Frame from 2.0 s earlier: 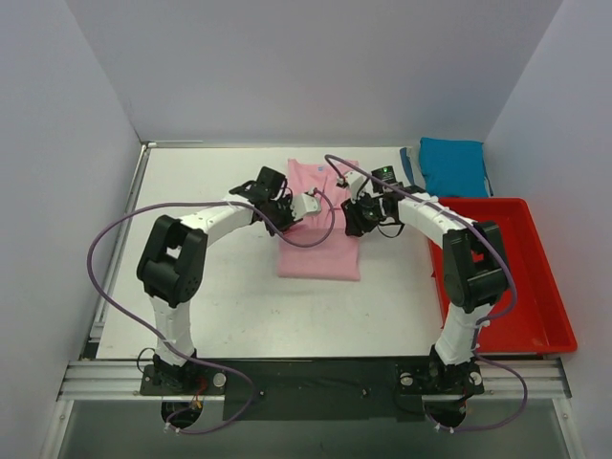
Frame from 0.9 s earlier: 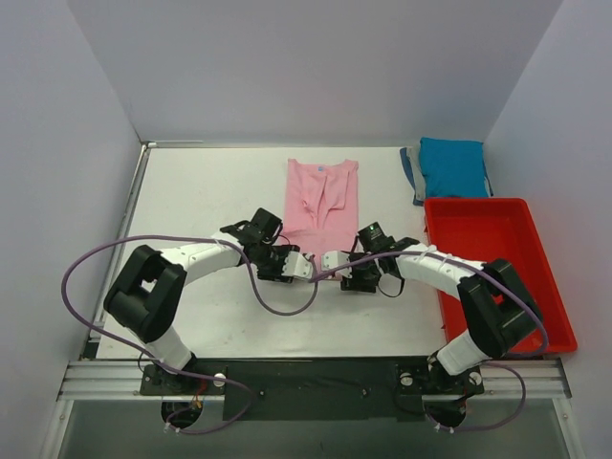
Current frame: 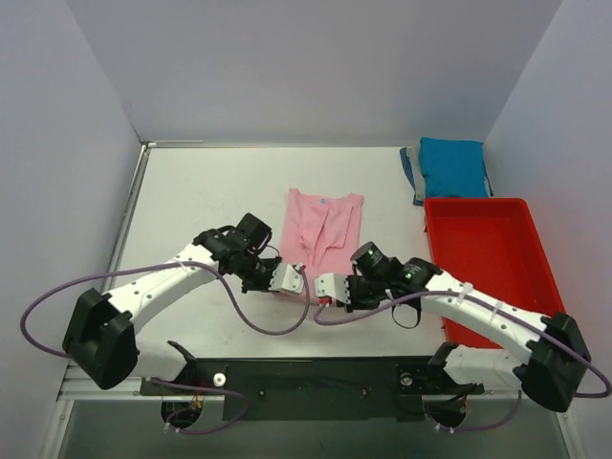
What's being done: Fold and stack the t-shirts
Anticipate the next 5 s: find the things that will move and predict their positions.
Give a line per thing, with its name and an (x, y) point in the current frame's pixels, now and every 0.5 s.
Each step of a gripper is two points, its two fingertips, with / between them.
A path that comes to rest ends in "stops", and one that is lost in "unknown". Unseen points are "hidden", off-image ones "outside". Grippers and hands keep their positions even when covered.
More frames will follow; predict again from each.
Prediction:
pink t-shirt: (319, 246) (309, 294) (309, 285) (303, 273) (298, 266) (291, 258) (287, 250) (289, 246) (286, 242) stops
robot's left gripper: (272, 290)/(272, 290) (262, 307)/(262, 307) (273, 256)/(273, 256) (269, 246)/(269, 246) (266, 238)/(266, 238) (257, 229)/(261, 232) (248, 200)/(249, 201) (261, 219)/(261, 219) (257, 198)/(258, 199) (262, 249)/(262, 249) (257, 260)/(259, 261)
robot's right gripper: (349, 302)/(349, 302) (352, 316)/(352, 316) (350, 261)/(350, 261) (343, 244)/(343, 244) (341, 231)/(347, 225) (322, 270)/(322, 270) (325, 233)/(326, 233) (320, 226)/(320, 226) (330, 218)/(330, 218) (305, 269)/(305, 269) (329, 276)/(331, 276)

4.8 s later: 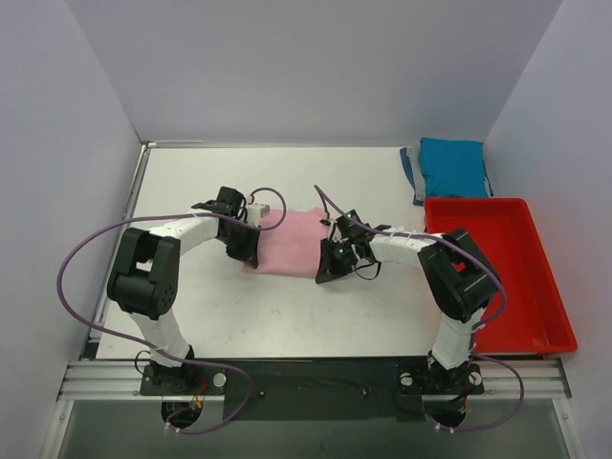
pink t-shirt: (286, 242) (286, 242) (288, 246) (287, 246) (286, 246) (306, 231) (362, 207) (411, 183) (422, 167) (438, 163) (443, 165)
robot's left gripper: (256, 265)/(257, 265) (260, 250)/(262, 250) (254, 267)/(256, 267) (256, 245)/(261, 246) (255, 253)/(261, 254) (245, 243)/(264, 247) (234, 227)/(256, 232) (231, 228)/(255, 234) (230, 229)/(254, 235) (229, 228)/(253, 235) (226, 231)/(250, 238)
robot's right gripper: (318, 281)/(318, 281) (321, 239)/(321, 239) (319, 279)/(319, 279) (328, 237)/(342, 242) (305, 234)/(315, 243) (320, 231)/(320, 231) (390, 189)/(390, 189) (425, 161)/(425, 161) (435, 140)/(435, 140) (459, 139)/(459, 139) (472, 138)/(475, 136)

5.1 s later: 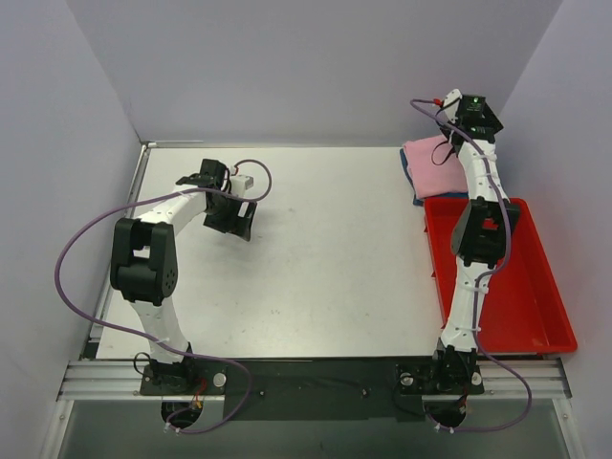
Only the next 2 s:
robot's left gripper: (225, 231)/(249, 238) (223, 228)/(248, 237) (213, 229)/(239, 239) (199, 252)/(229, 257) (198, 246)/(228, 250)
robot's right gripper: (474, 143)/(495, 128) (459, 138)/(492, 124) (370, 217)/(399, 204) (392, 258)/(423, 253) (397, 257)/(429, 256)

